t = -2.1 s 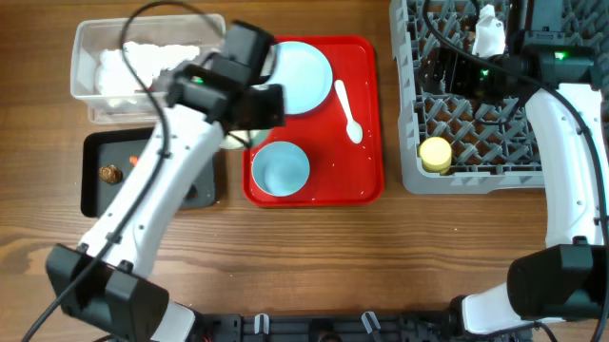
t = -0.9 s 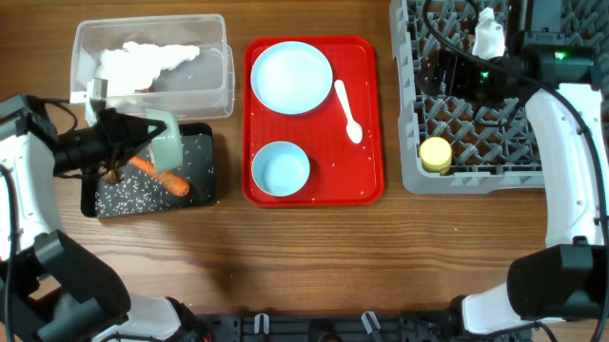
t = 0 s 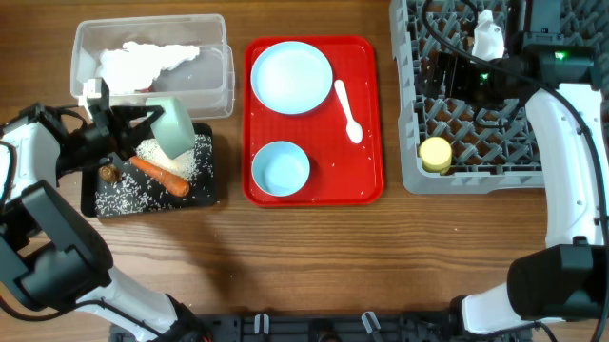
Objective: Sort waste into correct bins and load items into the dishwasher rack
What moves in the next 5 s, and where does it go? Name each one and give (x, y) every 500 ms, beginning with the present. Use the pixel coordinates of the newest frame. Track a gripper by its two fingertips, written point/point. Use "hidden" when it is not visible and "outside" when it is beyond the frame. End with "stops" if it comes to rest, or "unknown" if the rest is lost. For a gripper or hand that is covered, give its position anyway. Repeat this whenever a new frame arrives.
green bowl: (171, 126) (172, 124) (214, 112) hidden hidden (340, 144) (340, 144) (379, 69) (436, 13) (472, 29) (468, 36)
robot's left gripper: (162, 110)/(162, 110) (160, 107)/(160, 107) (259, 102)/(259, 102) (355, 142)/(355, 142) (350, 152)/(363, 164) (232, 73)/(283, 69) (165, 85)/(212, 66) stops
robot's right gripper: (416, 82)/(460, 91) (416, 82)/(460, 92) (416, 82)/(460, 91) (416, 82)/(460, 91) (416, 80)/(460, 89) (361, 87)/(398, 88) (355, 136)/(371, 136) (371, 120)/(371, 120) outside (483, 33)/(483, 32) (484, 28)/(484, 27)

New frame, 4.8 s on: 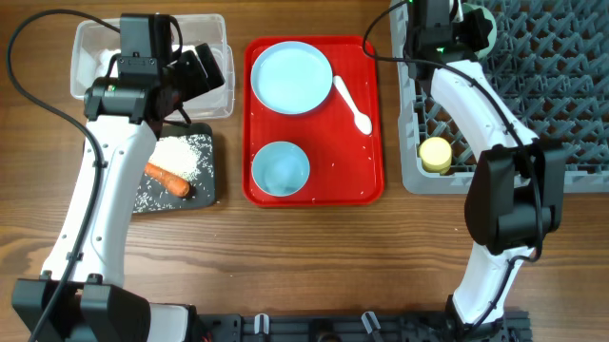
green bowl: (474, 30) (458, 45) (443, 60) (433, 63) stops
light blue bowl: (281, 168) (281, 168) (281, 168) (281, 168) (281, 168) (289, 165) (299, 161) (301, 161) hidden hidden hidden
robot's right gripper: (490, 24)/(491, 24) (482, 27)/(482, 26) (441, 36)/(450, 28) (389, 53)/(421, 24) (285, 138)/(314, 120) (308, 157)/(328, 148) (322, 150)/(332, 145) (317, 146)/(333, 138) (331, 152)/(332, 152) (484, 3)/(485, 3) (544, 16)/(545, 15)

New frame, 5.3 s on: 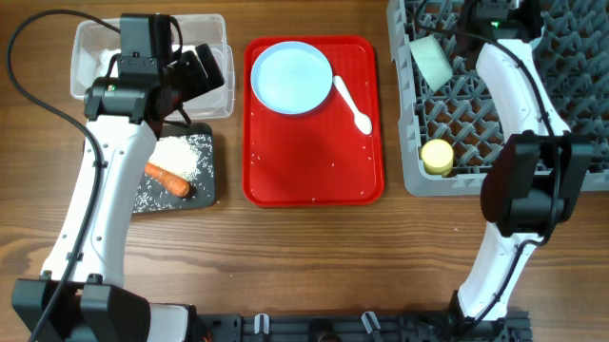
light blue bowl: (521, 28) (514, 40) (488, 52) (477, 69) stops
light blue plate: (291, 77) (291, 77) (291, 77) (291, 77) (291, 77) (292, 83) (299, 102) (338, 84) (440, 50) (542, 17) (534, 38)
robot's right gripper: (544, 19)/(544, 19) (536, 26)/(537, 26) (461, 37)/(496, 7) (457, 8)/outside (317, 80)/(349, 79) (319, 92)/(335, 91) (335, 109)/(336, 109) (381, 50)/(382, 50) outside outside (579, 22)/(590, 21)

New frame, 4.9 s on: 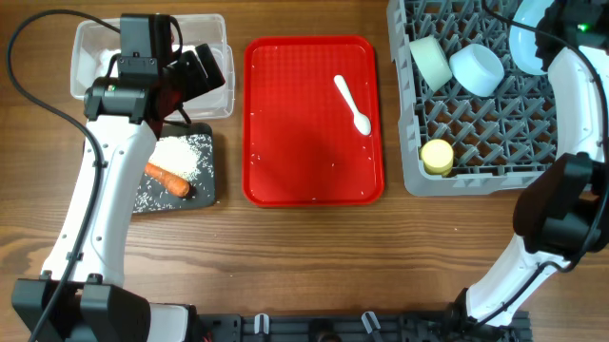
light blue plate: (535, 31) (534, 48) stops
white spoon: (353, 105) (353, 105) (352, 107) (349, 111) (346, 117) hidden hidden hidden hidden hidden (504, 140)
robot's right gripper: (597, 19)/(598, 19) (503, 9)/(550, 3) (346, 113)/(369, 104) (347, 119)/(358, 115) (346, 126)/(352, 124) (348, 145)/(356, 142) (352, 139)/(354, 138) (485, 76)/(487, 77) (525, 101)/(526, 103) (514, 102)/(516, 130) (433, 69)/(481, 77)

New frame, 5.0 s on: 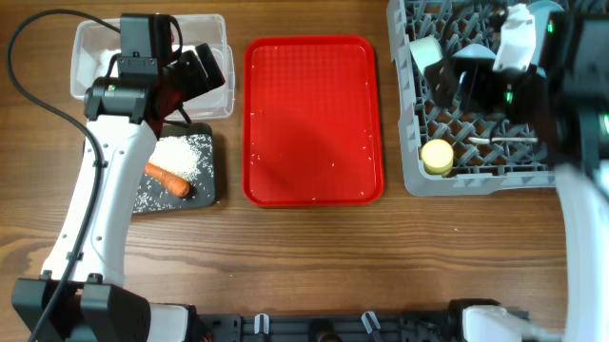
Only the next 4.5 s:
robot's left gripper: (165, 85)/(212, 66) (165, 85)/(212, 66) (165, 86)/(212, 66) (166, 86)/(212, 66) (166, 86)/(212, 66) (162, 85)/(209, 66) (154, 139)/(203, 130) (166, 182)/(212, 179) stops
robot's right gripper: (427, 72)/(477, 74) (423, 94)/(481, 70) (415, 142)/(473, 114) (406, 184)/(459, 163) (403, 188)/(453, 169) stops

